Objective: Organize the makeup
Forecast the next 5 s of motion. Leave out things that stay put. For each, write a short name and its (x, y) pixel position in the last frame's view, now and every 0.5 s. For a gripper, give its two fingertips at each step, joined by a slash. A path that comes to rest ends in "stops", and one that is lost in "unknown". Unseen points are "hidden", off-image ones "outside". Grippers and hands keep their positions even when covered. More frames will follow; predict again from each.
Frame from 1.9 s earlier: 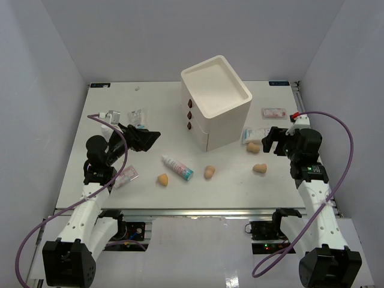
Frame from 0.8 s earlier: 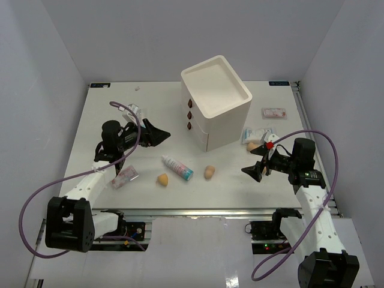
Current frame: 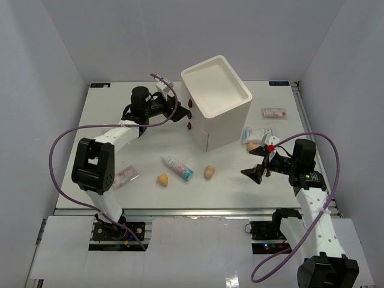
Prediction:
white top drawer: (209, 102) (208, 102) (203, 104) (194, 108) (187, 110) stops
robot's left gripper: (180, 103)/(189, 111) (191, 102)/(193, 104) (190, 105)/(190, 105) (175, 111)/(175, 111) (163, 113)/(169, 116) (155, 108)/(170, 115) (148, 122)/(164, 127) (149, 136)/(164, 141) stops
robot's right gripper: (241, 170)/(249, 152) (240, 170)/(248, 152) (240, 170)/(248, 152) (240, 170)/(248, 152) (240, 170)/(248, 152) (240, 170)/(248, 152) (243, 167)/(252, 151) (251, 162)/(260, 149) (253, 160)/(262, 146) (258, 168)/(263, 156) (260, 173)/(263, 166)

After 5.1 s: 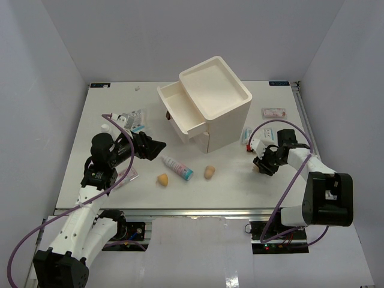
beige makeup sponge: (260, 169) (247, 157) (203, 123) (181, 103) hidden hidden hidden hidden hidden hidden hidden
orange makeup sponge: (163, 179) (163, 179) (163, 179) (163, 179) (163, 179) (163, 179) (163, 171) (165, 147) (186, 103) hidden (192, 103)
robot's left gripper: (152, 137)/(165, 143) (153, 138)/(166, 144) (156, 139)/(167, 147) (153, 148)/(164, 150) (157, 173)/(169, 168) (158, 182)/(170, 179) (160, 177)/(162, 177) (164, 156)/(164, 156) (186, 103)/(186, 103) (177, 102)/(188, 102) (169, 109)/(184, 111)
robot's right gripper: (260, 172)/(263, 166) (252, 163)/(253, 161) (204, 136)/(204, 133) (182, 109)/(185, 104) (177, 105)/(186, 90) (218, 141)/(222, 123) (232, 155)/(236, 139) (235, 155)/(238, 140) (236, 153)/(241, 138) (239, 150)/(245, 136) (243, 153)/(250, 139)

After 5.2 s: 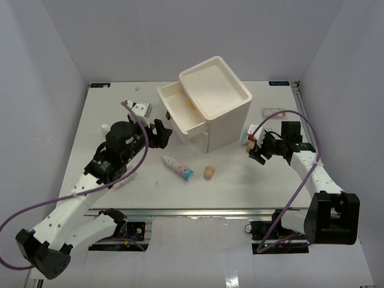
orange makeup sponge: (192, 103) (190, 110) (193, 116) stops
beige makeup sponge: (253, 148) (253, 148) (253, 148) (236, 148) (217, 145) (189, 109) (182, 107) (178, 105) stops
robot's left gripper: (155, 124)/(171, 129) (148, 134)/(164, 140) (148, 134)/(164, 140) (151, 134)/(166, 142) (155, 136)/(170, 145) (159, 138)/(174, 150) (159, 138)/(175, 151) (178, 148)/(190, 160) (204, 167)/(218, 175) (209, 165)/(217, 169) (207, 166)/(210, 168)
robot's right gripper: (249, 156)/(254, 142) (254, 156)/(259, 145) (254, 152)/(257, 146) (253, 150)/(253, 149) (220, 143)/(220, 142) (189, 109)/(189, 108) (182, 104)/(185, 95) (197, 113)/(202, 99) (250, 148)/(257, 138) (254, 148)/(261, 139) (253, 149)/(260, 140)

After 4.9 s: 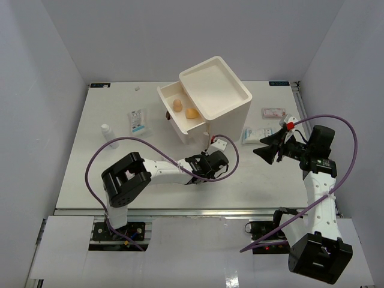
beige makeup sponge: hidden hidden (203, 142) (179, 96) (187, 103) (192, 105) hidden hidden hidden hidden hidden
robot's left gripper: (206, 166)/(210, 168) (209, 168)/(209, 168) (201, 134)/(201, 134) (179, 92)/(179, 92) (178, 98)/(186, 98) (175, 98)/(183, 98) (166, 128)/(168, 128) (169, 128)/(170, 128) (171, 126)/(172, 126) (166, 122)/(168, 122) (171, 115)/(173, 115)
robot's right gripper: (253, 149)/(260, 140) (254, 149)/(261, 140) (254, 150)/(261, 140) (254, 150)/(261, 140) (254, 150)/(261, 140) (253, 151)/(260, 141) (251, 150)/(257, 140) (220, 122)/(228, 108) (181, 107)/(193, 97) (190, 104)/(199, 97) (192, 102)/(196, 99)

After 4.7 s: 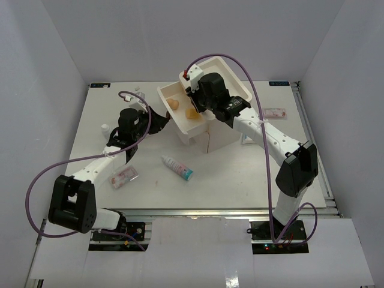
white top drawer: (188, 110) (197, 107) (207, 104) stops
white middle drawer: (206, 114) (207, 114) (207, 113) (207, 114) (206, 114) (206, 115) (206, 115) (197, 119) (191, 121) stops
robot's left gripper: (166, 119)/(168, 119) (177, 112)/(179, 112) (189, 107)/(191, 107) (181, 111)/(190, 111) (182, 117)/(191, 123) (188, 116)/(192, 120) (189, 118)/(191, 119) (179, 123)/(180, 123) (171, 129)/(172, 129) (163, 115)/(179, 120) (161, 137)/(175, 143)
robot's right gripper: (192, 102)/(196, 99) (192, 102)/(196, 99) (193, 101)/(196, 99) (193, 102)/(196, 99) (192, 102)/(195, 100) (192, 103)/(195, 100) (192, 103)/(196, 100) (194, 102)/(197, 99) (195, 103)/(202, 97) (207, 100)/(220, 81) (250, 135)/(264, 126)

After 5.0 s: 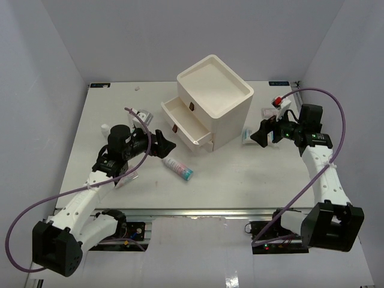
flat pink makeup case: (124, 177) (124, 177) (124, 177) (124, 177) (124, 177) (123, 175) (123, 174) (127, 165) (151, 139) (178, 116) (184, 120)
robot's left gripper: (161, 137)/(175, 143) (155, 135)/(171, 142) (152, 148)/(168, 146) (137, 174)/(144, 157) (129, 188)/(133, 169) (122, 181)/(124, 163) (123, 182)/(126, 166) (123, 178)/(126, 164) (149, 152)/(155, 141) (176, 116)/(184, 107) (180, 115)/(192, 103)
robot's right gripper: (250, 135)/(264, 126) (257, 125)/(273, 122) (247, 144)/(258, 136) (247, 146)/(258, 135) (247, 150)/(257, 138) stops

